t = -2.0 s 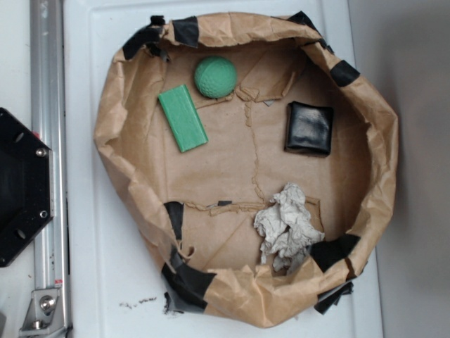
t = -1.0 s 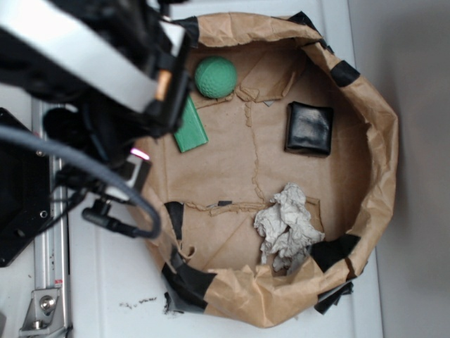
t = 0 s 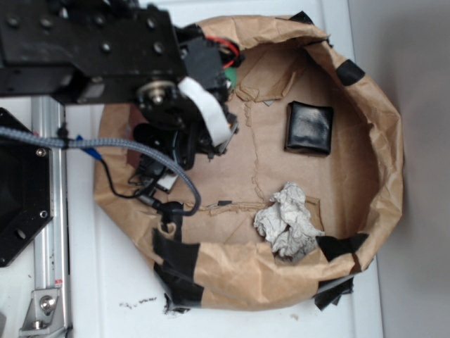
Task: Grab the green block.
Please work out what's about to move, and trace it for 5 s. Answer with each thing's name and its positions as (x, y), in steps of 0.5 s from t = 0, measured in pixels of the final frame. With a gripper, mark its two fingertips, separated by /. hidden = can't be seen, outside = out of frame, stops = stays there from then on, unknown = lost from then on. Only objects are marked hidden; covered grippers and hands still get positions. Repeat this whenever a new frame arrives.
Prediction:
green dimpled ball: (215, 77) hidden hidden hidden (215, 77) (220, 77) (222, 77) (223, 74) (211, 63) (212, 69) (213, 76)
black robot gripper: (163, 130)/(205, 97) (172, 122)/(215, 86) (178, 113)/(221, 75) (168, 120)/(209, 85) (156, 132)/(197, 100) (160, 130)/(201, 97) (162, 127)/(204, 94) (164, 123)/(205, 90) (165, 106)/(198, 70) (167, 107)/(198, 70) (169, 109)/(197, 69)

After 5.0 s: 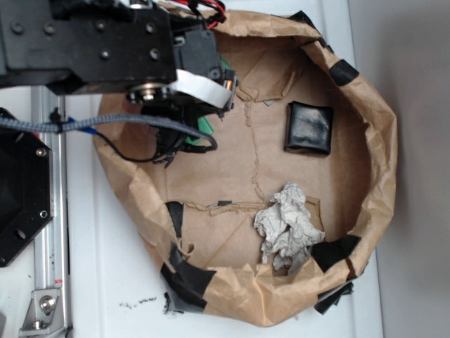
green dimpled ball: (213, 76) (214, 78) (216, 81) (218, 85) (220, 92) (214, 80) hidden hidden hidden (212, 79) (212, 79)
black robot gripper: (169, 109)/(197, 69) (161, 127)/(195, 89) (163, 138)/(205, 103) (165, 140)/(207, 107) (170, 141)/(210, 114) (177, 136)/(217, 106) (184, 128)/(225, 95) (199, 135)/(236, 92) (200, 141)/(229, 88) (162, 139)/(196, 98) (159, 135)/(193, 101)

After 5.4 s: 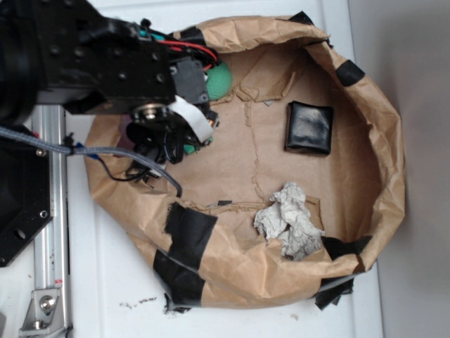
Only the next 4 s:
green rectangular block: (185, 122) hidden (187, 115) (188, 114) (188, 112) (189, 110) (206, 115) (226, 121) (238, 125)
green dimpled ball: (212, 79) (219, 85) (225, 82) hidden hidden hidden hidden hidden hidden
black robot gripper: (156, 132)/(191, 104) (168, 137)/(202, 110) (180, 133)/(206, 105) (185, 130)/(207, 102) (190, 129)/(208, 99) (196, 128)/(209, 96) (216, 134)/(226, 99) (240, 142)/(247, 104) (254, 146)/(260, 106)

